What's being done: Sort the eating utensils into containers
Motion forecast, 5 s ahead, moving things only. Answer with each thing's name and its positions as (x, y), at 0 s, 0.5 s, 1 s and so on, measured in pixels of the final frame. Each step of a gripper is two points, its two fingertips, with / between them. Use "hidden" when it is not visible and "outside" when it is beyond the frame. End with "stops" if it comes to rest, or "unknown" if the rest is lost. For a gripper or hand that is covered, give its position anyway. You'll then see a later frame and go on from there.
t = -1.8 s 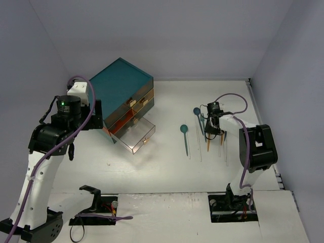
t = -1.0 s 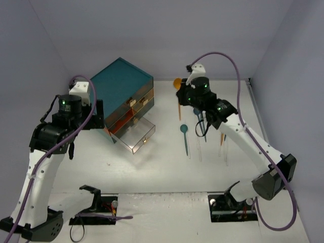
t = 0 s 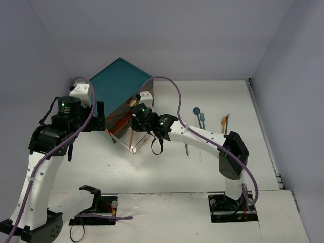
teal spoon: (185, 137) (185, 137) (185, 137) (184, 137) (183, 137) (183, 137) (183, 137) (176, 134) (147, 119) (129, 129) (126, 134)
robot's right gripper: (133, 121)/(141, 120) (167, 121)/(175, 121) (181, 135)/(188, 135) (181, 136)/(185, 136) (179, 134)/(185, 134) (179, 134)/(182, 133) (180, 135)/(183, 135) (179, 134)/(180, 133) (143, 105)/(144, 105) (128, 125)/(132, 124) (168, 109)/(176, 109)

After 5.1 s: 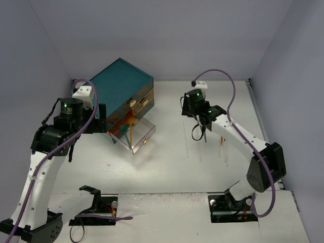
dark blue spoon: (198, 118) (198, 118) (198, 118) (199, 117) (194, 104) (138, 118) (127, 131) (127, 132) hidden hidden hidden
clear drawer with gold handle: (133, 134) (133, 134) (133, 134) (133, 134) (133, 134) (133, 134) (133, 134) (133, 134) (133, 134) (125, 129) (118, 123)
robot's left gripper: (84, 122)/(106, 122) (85, 125)/(106, 126) (86, 127)/(107, 127) (86, 127)/(108, 127) (89, 125)/(110, 125) (89, 123)/(110, 123) (91, 125)/(112, 125) (124, 125)/(143, 130) (151, 137)/(168, 144) (138, 131)/(155, 137) (117, 123)/(134, 128)
robot's right gripper: (185, 109)/(192, 109) (199, 120)/(202, 120) (199, 120)/(202, 120) (199, 118)/(200, 118) (187, 100)/(188, 100) (134, 118)/(135, 118) (126, 121)/(134, 121) (177, 100)/(195, 103) (212, 114)/(232, 120) (214, 118)/(235, 122) (213, 119)/(233, 123)

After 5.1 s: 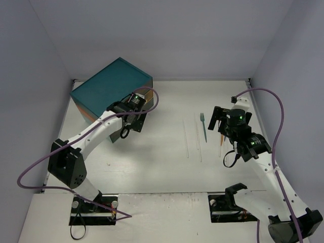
clear drawer with gold handle: (143, 102) (143, 102) hidden hidden hidden (148, 104) (152, 107) (151, 106) (151, 105) (153, 107) (155, 109)
robot's left gripper: (116, 122)/(134, 127) (135, 108)/(152, 116) (148, 102)/(162, 111) (146, 98)/(159, 108) (147, 99)/(161, 108) (158, 106)/(172, 115) (160, 102)/(174, 111) (153, 97)/(168, 106) (159, 107)/(173, 115) (164, 112)/(179, 118) (164, 112)/(180, 119)
robot's right gripper: (212, 120)/(233, 124) (212, 121)/(233, 125) (210, 122)/(230, 125) (209, 122)/(229, 126) (209, 122)/(229, 126) (210, 122)/(230, 126) (210, 123)/(231, 127) (211, 124)/(231, 128) (211, 126)/(231, 130) (211, 126)/(231, 130) (207, 128)/(227, 131)

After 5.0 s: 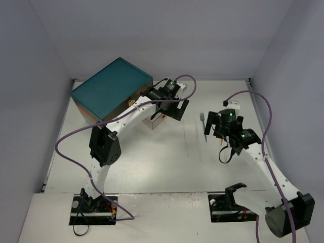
teal fork: (204, 125) (204, 125) (204, 125) (204, 125) (190, 100) (153, 94) (154, 109) stops
robot's left gripper: (165, 112)/(180, 119) (142, 90)/(161, 95) (85, 99)/(108, 99) (70, 113)/(95, 112) (73, 117)/(96, 115) (71, 119)/(95, 118) (73, 120)/(96, 119) (78, 121)/(101, 121) (80, 122)/(102, 121) stops
robot's right gripper: (208, 128)/(227, 131) (204, 123)/(216, 125) (202, 125)/(210, 126) (204, 124)/(205, 124) (185, 90)/(186, 90) (151, 91)/(152, 91) (160, 102)/(169, 102) (222, 113)/(230, 116) (224, 128)/(229, 130) (222, 128)/(226, 130) (224, 127)/(224, 127)

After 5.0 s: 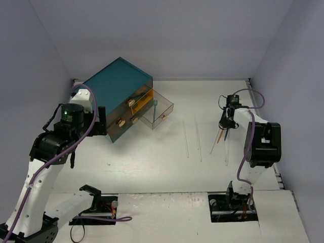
orange fork: (222, 128) (221, 128) (221, 128) (221, 128) (221, 128) (222, 128) (222, 128) (213, 109) (174, 90) (149, 107) (141, 110)
robot's right gripper: (224, 127)/(224, 127) (218, 108)/(220, 109) (220, 120)/(225, 122) (221, 126)/(224, 127) (222, 126)/(223, 126) (222, 126)/(224, 127) (223, 126)/(224, 127) (221, 111)/(221, 112) (160, 82)/(161, 82) (148, 103)/(154, 103) (198, 97)/(207, 99)

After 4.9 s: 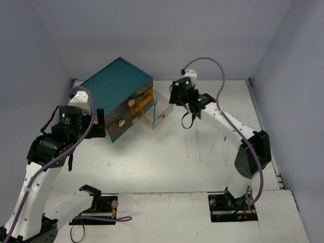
dark blue fork: (228, 128) (228, 128) (228, 128) (229, 126) (205, 97) (163, 92) (153, 105) hidden hidden hidden hidden
robot's left gripper: (81, 125)/(103, 125) (83, 125)/(105, 125) (83, 125)/(105, 125) (84, 124)/(106, 125) (86, 123)/(108, 124) (87, 123)/(109, 124) (91, 124)/(112, 126) (129, 111)/(148, 116) (165, 117)/(181, 125) (160, 116)/(175, 124) (142, 106)/(157, 112)
robot's right gripper: (173, 98)/(181, 99) (230, 114)/(237, 118) (229, 125)/(234, 127) (230, 122)/(232, 123) (214, 98)/(215, 98) (157, 83)/(158, 83) (149, 102)/(157, 102) (189, 93)/(207, 96) (213, 116)/(233, 121) (213, 129)/(233, 134) (211, 130)/(231, 135)

